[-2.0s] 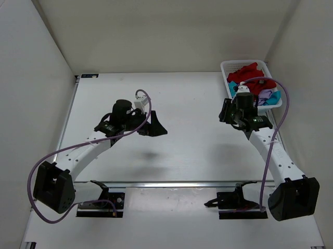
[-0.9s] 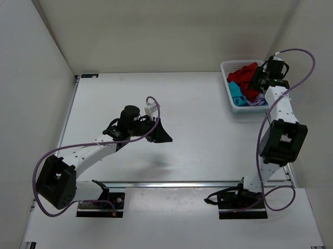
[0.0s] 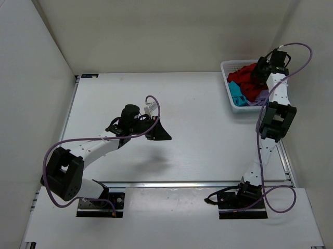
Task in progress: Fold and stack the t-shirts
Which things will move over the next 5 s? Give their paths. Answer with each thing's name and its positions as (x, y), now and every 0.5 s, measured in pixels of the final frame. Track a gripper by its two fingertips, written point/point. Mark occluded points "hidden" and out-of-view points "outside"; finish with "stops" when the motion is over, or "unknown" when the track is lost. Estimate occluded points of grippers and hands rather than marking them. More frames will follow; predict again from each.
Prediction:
red t-shirt: (249, 81) (249, 82) (215, 71) (191, 81) (183, 119) (182, 121) (182, 121) (182, 121) (182, 121) (177, 121) (165, 122)
robot's left gripper: (169, 138)/(171, 138) (169, 137)/(171, 138) (163, 131)/(167, 131) (147, 122)/(150, 120) (136, 123)/(140, 120) (134, 132)/(140, 128) (131, 131)/(137, 127) (132, 130)/(138, 124) (135, 127)/(140, 124) (138, 122)/(138, 122) (115, 81)/(115, 81)
robot's right gripper: (251, 75)/(260, 79) (252, 77)/(253, 77) (261, 19)/(263, 19) (196, 30)/(199, 29) (223, 115)/(228, 117) (197, 117)/(198, 118) (176, 126)/(179, 125) (163, 128)/(168, 126) (163, 131)/(167, 130) (167, 126)/(168, 125) (183, 98)/(184, 98)

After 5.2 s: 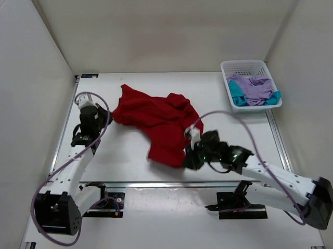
red t-shirt: (161, 122) (158, 132) (160, 127) (164, 120) (164, 119) stops
robot's left gripper: (109, 113)/(110, 112) (103, 126)/(114, 117) (123, 129)/(127, 127) (120, 128)/(125, 124) (109, 133)/(113, 129) (102, 141)/(106, 135) (107, 147)/(109, 143) (108, 134)/(108, 134) (110, 125)/(110, 125) (114, 124)/(114, 124) (116, 123)/(116, 123)
robot's right gripper: (181, 166)/(182, 166) (194, 158)/(203, 158) (199, 135)/(204, 136) (201, 83)/(206, 85) (197, 120)/(203, 122) (206, 139)/(213, 140) (202, 142)/(209, 143) (217, 147)/(224, 150) (223, 157)/(229, 160) (218, 154)/(222, 156) (217, 157)/(222, 160)

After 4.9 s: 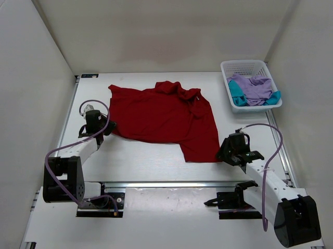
red t-shirt: (166, 117) (167, 117) (169, 91) (163, 95) (160, 95) (167, 69) (165, 106) (164, 113) (163, 111) (162, 107) (162, 105)
robot's left gripper: (116, 123)/(116, 123) (122, 121)/(122, 121) (96, 52)/(96, 52) (99, 46)/(99, 46) (111, 63)/(111, 63) (81, 30)/(81, 30) (102, 113)/(102, 113) (104, 136)/(104, 136) (109, 129)/(109, 129) (104, 116)/(104, 116) (105, 113)/(105, 113)
robot's right gripper: (216, 156)/(223, 159) (218, 157)/(219, 158) (239, 60)/(241, 60) (228, 31)/(230, 31) (213, 50)/(214, 50) (244, 5)/(246, 4) (221, 138)/(222, 138) (210, 162)/(212, 162) (215, 135)/(216, 136) (210, 105)/(211, 106) (210, 100)/(211, 101)

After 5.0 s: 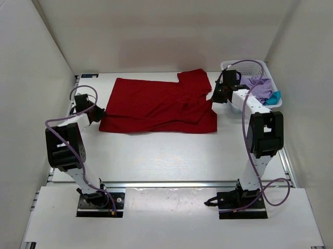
red t-shirt: (162, 105) (161, 103) (161, 103) (161, 103) (161, 103) (164, 113) (165, 119) stops
robot's left gripper: (105, 113)/(105, 113) (102, 116)/(105, 110) (104, 132)/(106, 127) (106, 128)/(106, 127) (107, 126)/(107, 126) (103, 137)/(103, 137) (98, 154)/(108, 142) (131, 132)/(138, 130) (149, 141)/(156, 140) (149, 138)/(155, 137) (144, 134)/(150, 132)
robot's right gripper: (211, 100)/(212, 100) (208, 91)/(210, 92) (212, 114)/(213, 115) (213, 127)/(218, 130) (215, 124)/(216, 125) (221, 144)/(222, 145) (219, 153)/(225, 158) (199, 142)/(204, 143) (199, 138)/(203, 140) (193, 132)/(195, 133) (191, 118)/(194, 119)

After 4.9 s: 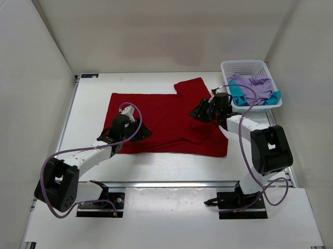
red t-shirt: (166, 121) (166, 121) (166, 121) (166, 121) (166, 121) (167, 122) (169, 124) (169, 128) stops
robot's left gripper: (145, 135)/(152, 133) (144, 134)/(150, 132) (145, 135)/(151, 133) (144, 135)/(150, 133) (143, 133)/(149, 131) (143, 125)/(147, 121) (121, 136)/(123, 130) (125, 106)/(130, 100) (110, 98)/(117, 93) (107, 103)/(114, 100) (109, 102)/(114, 100)
robot's right gripper: (189, 114)/(193, 117) (197, 138)/(201, 139) (195, 142)/(199, 144) (189, 123)/(190, 123) (183, 120)/(188, 121) (207, 146)/(208, 146) (213, 152)/(214, 152) (208, 129)/(210, 130) (197, 117)/(199, 117) (194, 114)/(196, 115) (195, 111)/(197, 112)

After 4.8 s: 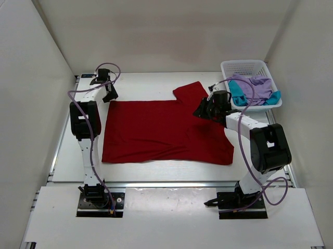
red t-shirt: (169, 129) (169, 129) (169, 129) (169, 129) (169, 129) (169, 128) (168, 129) (168, 133) (168, 139) stops
robot's left gripper: (109, 101)/(114, 99) (109, 103)/(114, 101) (111, 104)/(111, 104) (112, 102)/(112, 102) (114, 101)/(114, 101) (115, 98)/(115, 98) (112, 102)/(112, 102) (111, 102)/(111, 102) (106, 111)/(106, 111) (109, 124)/(109, 124) (104, 124)/(105, 122)
robot's right gripper: (193, 114)/(195, 114) (197, 105)/(199, 106) (201, 88)/(204, 88) (198, 82)/(207, 83) (199, 82)/(205, 84) (194, 86)/(195, 86) (199, 80)/(200, 80) (205, 100)/(206, 100) (214, 122)/(215, 123) (223, 147)/(224, 148) (220, 146)/(223, 148)

